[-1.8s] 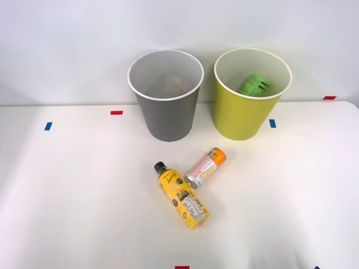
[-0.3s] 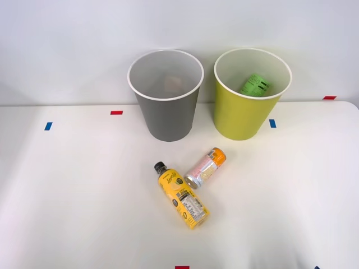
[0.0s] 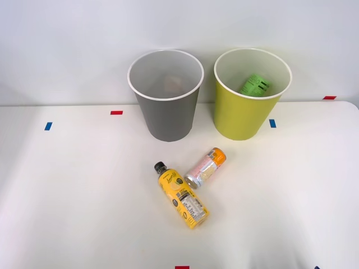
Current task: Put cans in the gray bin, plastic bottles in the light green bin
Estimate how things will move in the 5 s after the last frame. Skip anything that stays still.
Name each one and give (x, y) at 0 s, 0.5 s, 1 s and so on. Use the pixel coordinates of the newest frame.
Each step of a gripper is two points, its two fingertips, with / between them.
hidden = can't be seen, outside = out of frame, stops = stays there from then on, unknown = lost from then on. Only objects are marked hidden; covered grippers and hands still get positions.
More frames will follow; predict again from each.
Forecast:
robot's right gripper: outside outside outside outside outside outside/(313, 266) (257, 252)/(298, 243) (248, 263)/(285, 248) (217, 226)/(251, 207) (176, 201)/(208, 179) (170, 193)/(200, 169)

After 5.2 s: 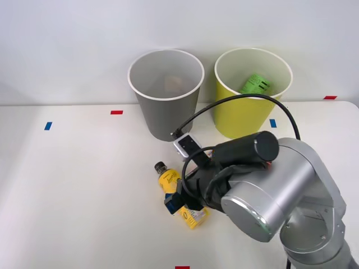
yellow plastic bottle with black cap: (182, 196) (182, 196) (182, 196) (182, 196) (182, 196) (182, 196) (182, 196) (182, 196) (180, 193) (173, 184) (166, 175)
robot's right gripper: (170, 194)/(201, 169) (167, 190)/(197, 168) (164, 193)/(193, 170) (158, 196)/(188, 174) (152, 191)/(181, 171) (155, 192)/(184, 172) (158, 192)/(186, 173) (158, 194)/(186, 174) (163, 190)/(178, 180) (169, 185)/(172, 183) (162, 171)/(164, 168)

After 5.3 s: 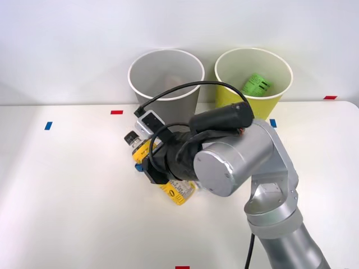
yellow plastic bottle with black cap: (161, 169) (169, 122) (178, 75) (191, 36) (224, 25) (248, 18) (252, 24) (247, 75) (246, 85) stops
robot's right gripper: (145, 160)/(147, 158) (122, 125)/(126, 123) (131, 60)/(135, 59) (186, 7)/(190, 6) outside outside outside outside (238, 29)/(280, 21) (255, 75)/(300, 68) (263, 133)/(305, 132)

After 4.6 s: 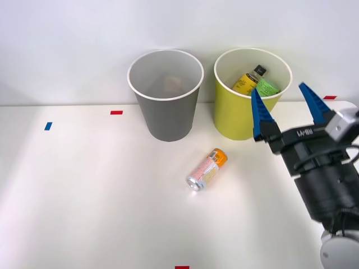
robot's right gripper: (257, 91)/(300, 86) (268, 141)/(309, 141) (278, 170)/(322, 171) (277, 166)/(322, 167) (259, 185)/(298, 184) (250, 223)/(292, 215) (229, 240)/(270, 231) stops

